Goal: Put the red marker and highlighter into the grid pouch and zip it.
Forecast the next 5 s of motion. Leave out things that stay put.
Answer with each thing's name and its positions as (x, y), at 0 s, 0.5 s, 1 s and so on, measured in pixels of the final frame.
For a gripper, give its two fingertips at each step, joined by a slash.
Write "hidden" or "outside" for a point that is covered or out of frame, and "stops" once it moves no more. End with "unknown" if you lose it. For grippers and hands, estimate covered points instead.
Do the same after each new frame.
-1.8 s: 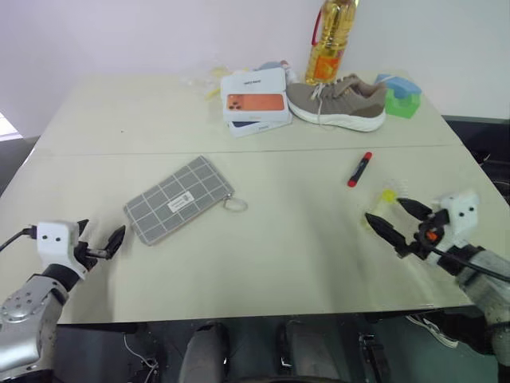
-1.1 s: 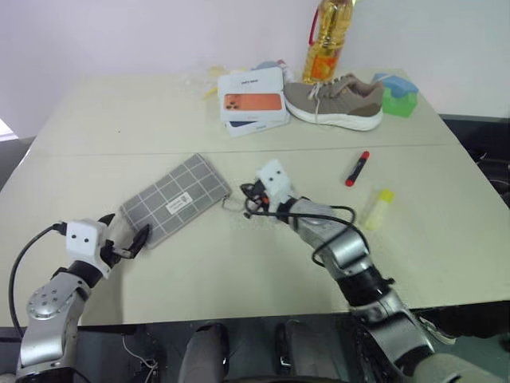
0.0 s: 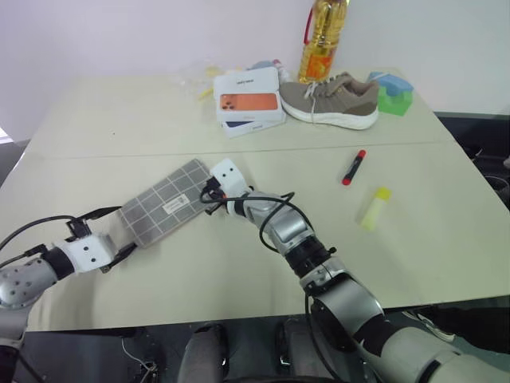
gray grid pouch: (172, 203) (171, 200) (192, 191) (215, 188) (223, 187) (229, 181) (187, 168) (229, 168) (248, 176) (258, 179) (260, 173)
left gripper: (122, 207)/(138, 243) (149, 219)/(150, 231) (174, 212)/(175, 217) (196, 208)/(199, 213) (204, 207)/(206, 213) (218, 204)/(220, 211) (226, 196)/(230, 200) (223, 198)/(226, 204) (230, 196)/(232, 201) (235, 192)/(237, 198) (236, 189)/(240, 195)
right gripper: (202, 190)/(208, 183) (202, 190)/(208, 183) (240, 166)/(256, 156) (253, 187)/(275, 172) (265, 183)/(270, 180) (250, 188)/(254, 184) (229, 200)/(233, 196) (246, 195)/(249, 191) (240, 204)/(243, 198) (237, 212)/(245, 201) (282, 197)/(303, 184)

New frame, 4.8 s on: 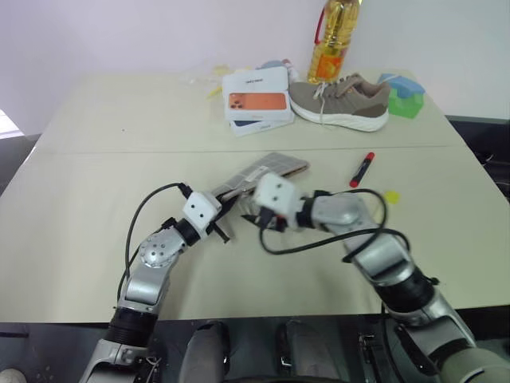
gray grid pouch: (259, 175) (261, 172) (264, 169) (260, 165) (258, 161) (262, 162) (262, 161) (270, 172) (276, 183) (277, 179) (280, 176)
red and black marker: (359, 169) (359, 169) (359, 169) (336, 162) (311, 159) (304, 169) (300, 173) (304, 180) (301, 191) hidden hidden
left gripper: (235, 190)/(238, 195) (237, 188)/(241, 193) (240, 185)/(244, 191) (236, 180)/(241, 186) (232, 176)/(237, 180) (232, 176)/(237, 180) (233, 176)/(238, 181) (241, 187)/(245, 192) (252, 197)/(252, 203) (253, 192)/(254, 198) (257, 191)/(259, 197)
right gripper: (241, 215)/(254, 196) (343, 170)/(375, 166) (350, 176)/(372, 174) (336, 170)/(345, 166) (316, 168)/(322, 161) (310, 177)/(315, 169) (307, 182)/(313, 173) (306, 185)/(311, 178) (310, 190)/(318, 181) (342, 181)/(364, 168) (376, 191)/(405, 184)

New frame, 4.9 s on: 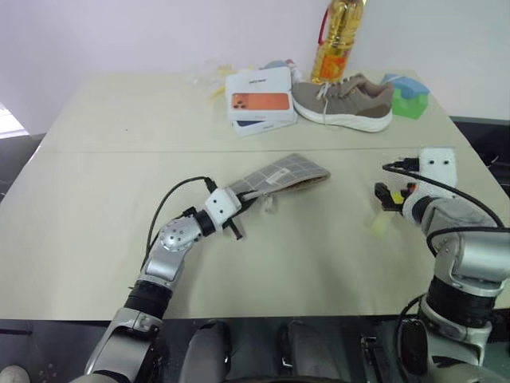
gray grid pouch: (280, 176) (283, 177) (270, 170) (272, 169) (277, 174) (284, 187) (287, 179) (289, 164) (292, 162) (289, 166) (275, 186)
yellow highlighter: (381, 211) (388, 212) (381, 158) (319, 180) (316, 182) (302, 195) (301, 185) (300, 164) hidden hidden hidden
left gripper: (257, 191)/(258, 197) (259, 190)/(261, 196) (243, 182)/(246, 188) (241, 180)/(245, 185) (245, 184)/(249, 190) (257, 195)/(258, 202) (258, 187)/(260, 194) (255, 169)/(260, 175) (257, 168)/(262, 173) (248, 170)/(253, 175) (230, 180)/(246, 202)
right gripper: (377, 185)/(407, 176) (372, 217)/(396, 218) (378, 169)/(390, 164) (327, 191)/(334, 178) (324, 191)/(331, 179) (310, 202)/(308, 185) (295, 201)/(302, 171) (279, 186)/(297, 158) (272, 178)/(279, 175) (346, 156)/(347, 151) (333, 205)/(353, 188)

